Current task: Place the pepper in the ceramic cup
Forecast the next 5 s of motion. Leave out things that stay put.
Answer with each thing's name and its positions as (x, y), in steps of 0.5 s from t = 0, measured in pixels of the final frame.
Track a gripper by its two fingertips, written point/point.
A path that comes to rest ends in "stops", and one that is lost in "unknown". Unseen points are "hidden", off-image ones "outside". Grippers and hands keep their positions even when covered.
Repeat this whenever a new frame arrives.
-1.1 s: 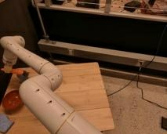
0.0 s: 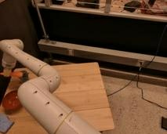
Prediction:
orange toy pepper: (14, 75) (12, 73) (12, 71) (11, 71) (11, 72) (13, 72) (14, 71) (16, 71) (18, 71) stops
robot's right gripper: (5, 78)/(6, 72) (3, 76)/(4, 70) (4, 74)/(4, 68) (1, 75)/(2, 68) (2, 76)/(3, 69) (4, 75)/(6, 68) (5, 75)/(7, 68) (7, 76)/(9, 67) (9, 76)/(12, 65) (12, 74)/(15, 63) (20, 69)/(22, 58)

